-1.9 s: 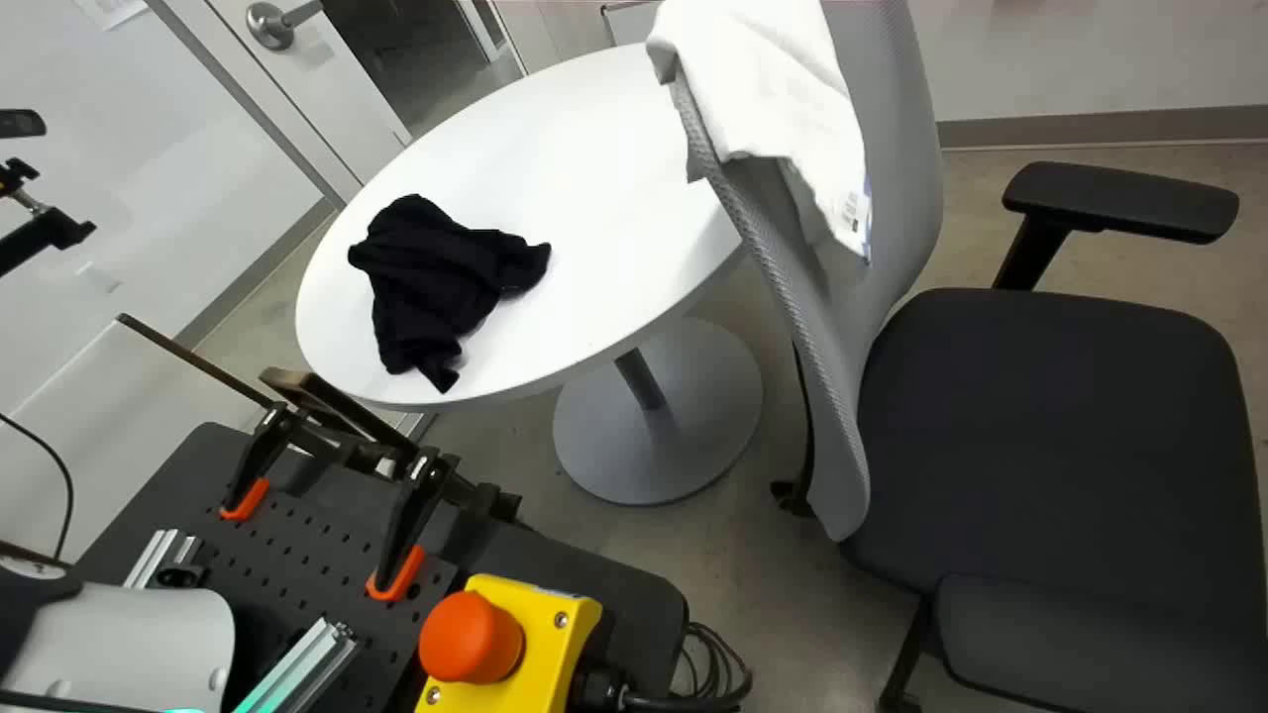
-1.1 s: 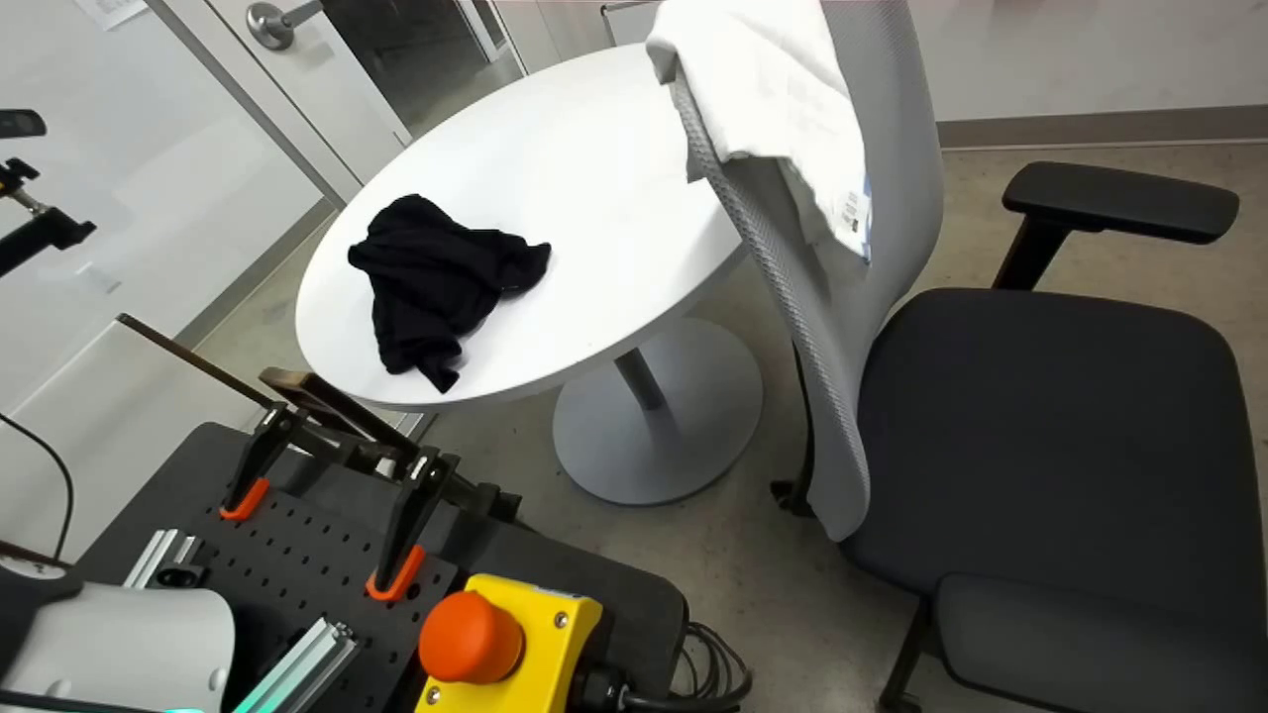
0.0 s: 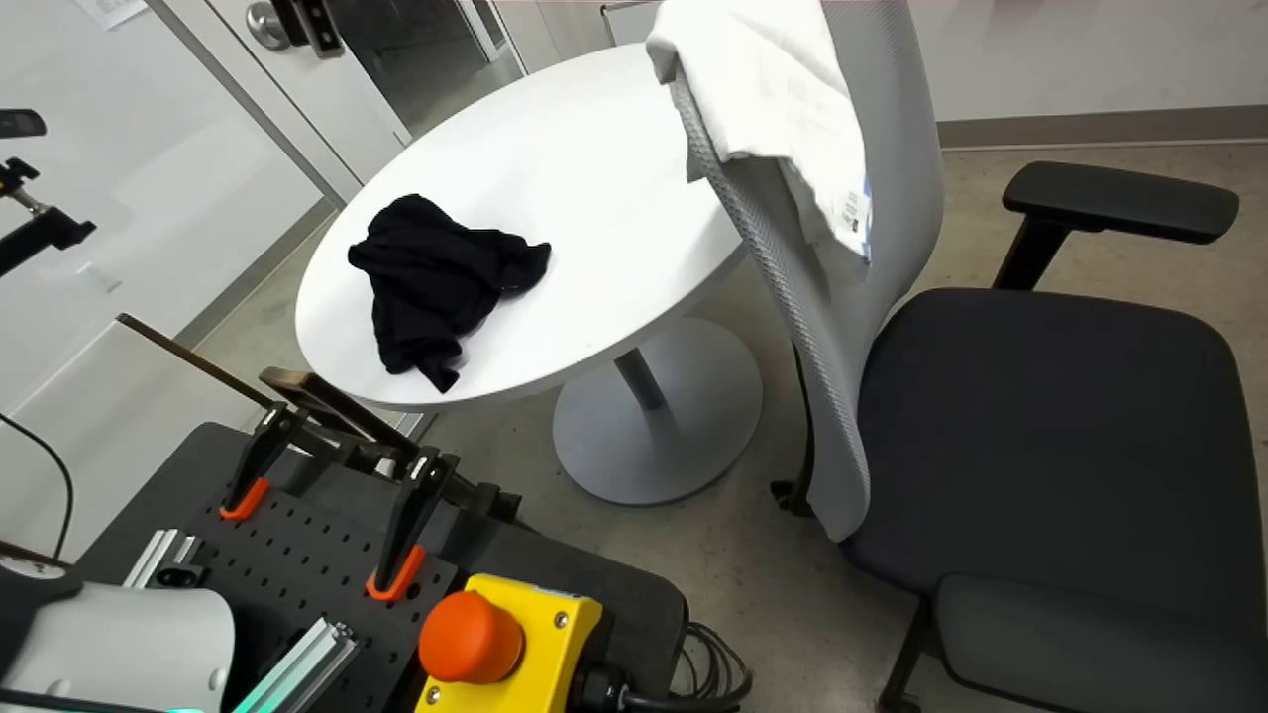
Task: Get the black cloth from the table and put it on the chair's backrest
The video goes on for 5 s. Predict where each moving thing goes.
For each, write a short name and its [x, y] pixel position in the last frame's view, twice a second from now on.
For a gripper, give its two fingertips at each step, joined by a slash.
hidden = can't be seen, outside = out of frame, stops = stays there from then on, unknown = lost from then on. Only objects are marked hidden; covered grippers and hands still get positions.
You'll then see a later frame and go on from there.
black cloth: [436, 281] [436, 281] [436, 281] [436, 281] [436, 281] [436, 281] [436, 281] [433, 273] [430, 263] [428, 240] [426, 198]
gripper: [337, 58]/[311, 46] [413, 136]/[396, 115] [473, 190]/[463, 165] [499, 214]/[494, 187] [513, 232]/[511, 206] [523, 258]/[524, 234] [522, 264]/[523, 251] [522, 249]/[522, 248] [504, 196]/[504, 195] [443, 79]/[443, 78] outside

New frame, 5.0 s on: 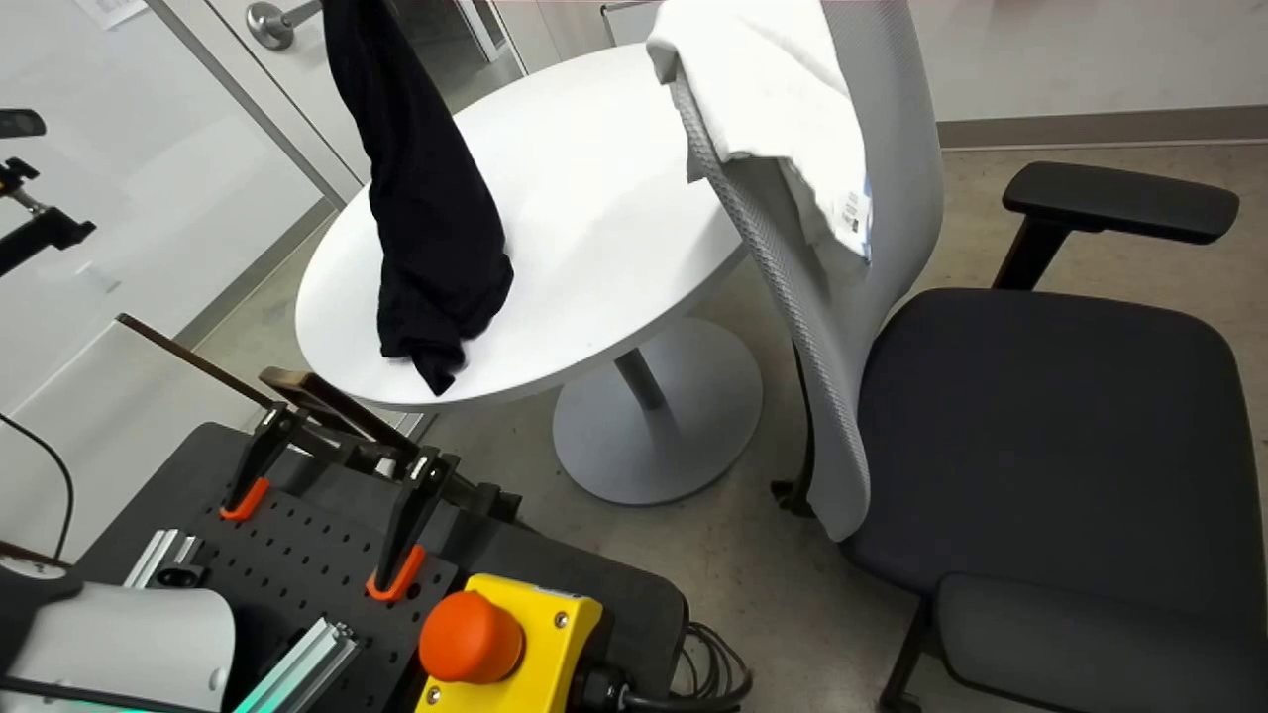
black cloth: [426, 198] [485, 139] [498, 100] [556, 92] [598, 75] [602, 77] [623, 87] [643, 96] [666, 106] [695, 118] [725, 130]

